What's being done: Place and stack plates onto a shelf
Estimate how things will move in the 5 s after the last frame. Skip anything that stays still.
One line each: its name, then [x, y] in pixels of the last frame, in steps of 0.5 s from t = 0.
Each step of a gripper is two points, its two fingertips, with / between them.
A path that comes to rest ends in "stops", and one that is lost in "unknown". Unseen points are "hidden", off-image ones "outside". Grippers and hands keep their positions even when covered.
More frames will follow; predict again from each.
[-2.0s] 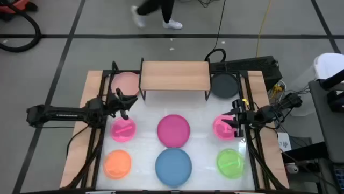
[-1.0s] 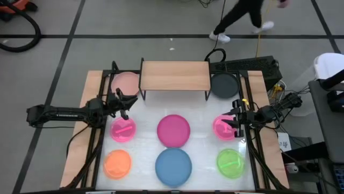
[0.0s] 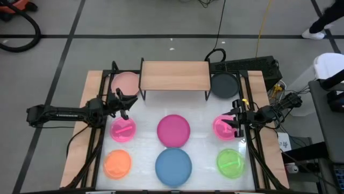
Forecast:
magenta plate: [174, 131] [174, 131] [174, 131] [174, 131] [174, 131] [174, 131] [174, 131] [173, 131] [177, 124] [179, 106] [172, 75]
robot's right gripper: [221, 121]/[221, 116] [225, 118]/[224, 113] [227, 108]/[227, 104] [215, 110]/[216, 106] [196, 123]/[196, 118] [191, 136]/[190, 132] [189, 139]/[187, 133] [187, 138]/[186, 132] [187, 135]/[186, 134] [178, 131]/[178, 131] [169, 96]/[169, 95]

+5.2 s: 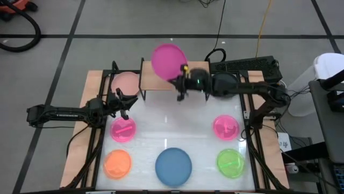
magenta plate: [169, 63] [162, 67] [161, 71] stops
robot's left gripper: [137, 96]/[138, 99] [137, 96]/[138, 99] [137, 96]/[138, 99] [137, 96]/[138, 99] [137, 96]/[138, 99] [137, 96]/[138, 99] [137, 96]/[138, 99] [137, 96]/[138, 99] [137, 96]/[138, 98] [137, 91]/[138, 94] [131, 90]/[133, 92]
robot's right gripper: [167, 79]/[167, 79] [162, 82]/[162, 82] [160, 87]/[160, 84] [164, 83]/[164, 78] [190, 85]/[190, 80] [201, 100]/[201, 95] [205, 115]/[204, 110] [206, 112]/[206, 107] [205, 107]/[206, 101] stops

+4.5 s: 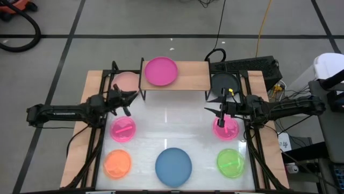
pale pink plate: [126, 85] [126, 85] [126, 85] [126, 85] [125, 84] [121, 81] [118, 64] [150, 46] [160, 61] [160, 66] [160, 68]
robot's left gripper: [137, 91]/[138, 94] [131, 90]/[133, 92] [131, 100]/[132, 102] [128, 97]/[133, 103] [125, 93]/[131, 100] [128, 96]/[129, 96] [125, 70]/[126, 70] [158, 65]/[158, 66] [161, 75]/[161, 76] [163, 75]/[163, 81] [153, 80]/[156, 86]
robot's right gripper: [205, 107]/[205, 102] [205, 107]/[205, 102] [205, 107]/[205, 102] [205, 107]/[205, 102] [205, 107]/[205, 102] [205, 106]/[206, 101] [205, 106]/[206, 101] [206, 106]/[206, 100] [205, 104]/[206, 99] [205, 101]/[206, 97] [206, 96]/[208, 92]

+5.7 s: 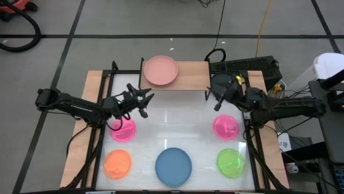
dark gray plate: [224, 86] [224, 86] [224, 86] [224, 86] [225, 84] [226, 78] [220, 59] [189, 55] [165, 60] [167, 67] [161, 70]
robot's left gripper: [152, 89]/[154, 94] [150, 85]/[153, 89] [151, 83]/[155, 87] [151, 83]/[155, 87] [151, 83]/[155, 87] [152, 83]/[155, 87] [152, 83]/[155, 88] [151, 84]/[154, 89] [147, 85]/[151, 90] stops
robot's right gripper: [208, 86]/[210, 82] [207, 93]/[209, 89] [210, 98]/[212, 95] [214, 99]/[217, 96] [220, 96]/[222, 93] [219, 92]/[219, 91] [215, 70]/[215, 70] [182, 69]/[182, 69] [164, 75]/[164, 75] [163, 79]/[164, 74] [183, 82]/[185, 76]

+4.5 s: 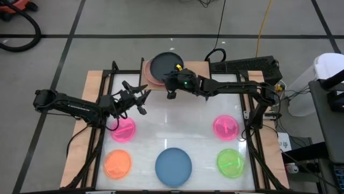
blue plate: [174, 167] [174, 167] [174, 167] [174, 167] [174, 167] [173, 161] [173, 151] [173, 141] [168, 110] [159, 63] [160, 67]
robot's left gripper: [148, 85]/[151, 90] [149, 87]/[152, 92] [163, 102]/[164, 108] [170, 123]/[171, 128] [169, 135]/[170, 140] [167, 146]/[168, 151] [167, 149]/[168, 153] [170, 137]/[170, 138] [157, 78]/[157, 79] [143, 58]/[144, 58] [143, 57]/[146, 59]
robot's right gripper: [163, 79]/[164, 74] [183, 82]/[185, 76] [201, 91]/[203, 86] [206, 93]/[208, 88] stops

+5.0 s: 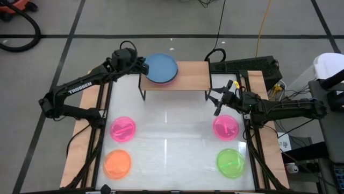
translucent pink divided plate: [226, 127] [226, 127] [226, 127] [226, 127] [226, 127] [226, 127] [226, 127] [226, 128] [225, 130] [215, 127] [205, 121]
robot's left gripper: [143, 57]/[146, 59] [143, 52]/[146, 54] [150, 78]/[151, 81] [151, 80]/[152, 83] [164, 81]/[166, 84] stops
robot's right gripper: [206, 93]/[208, 88] [206, 94]/[208, 89] [206, 96]/[208, 91] [204, 96]/[206, 92] [200, 99]/[202, 94] [212, 118]/[213, 114] [213, 123]/[214, 119] [215, 122]/[214, 118] [219, 122]/[218, 120] [217, 117]/[217, 117] [198, 87]/[198, 87]

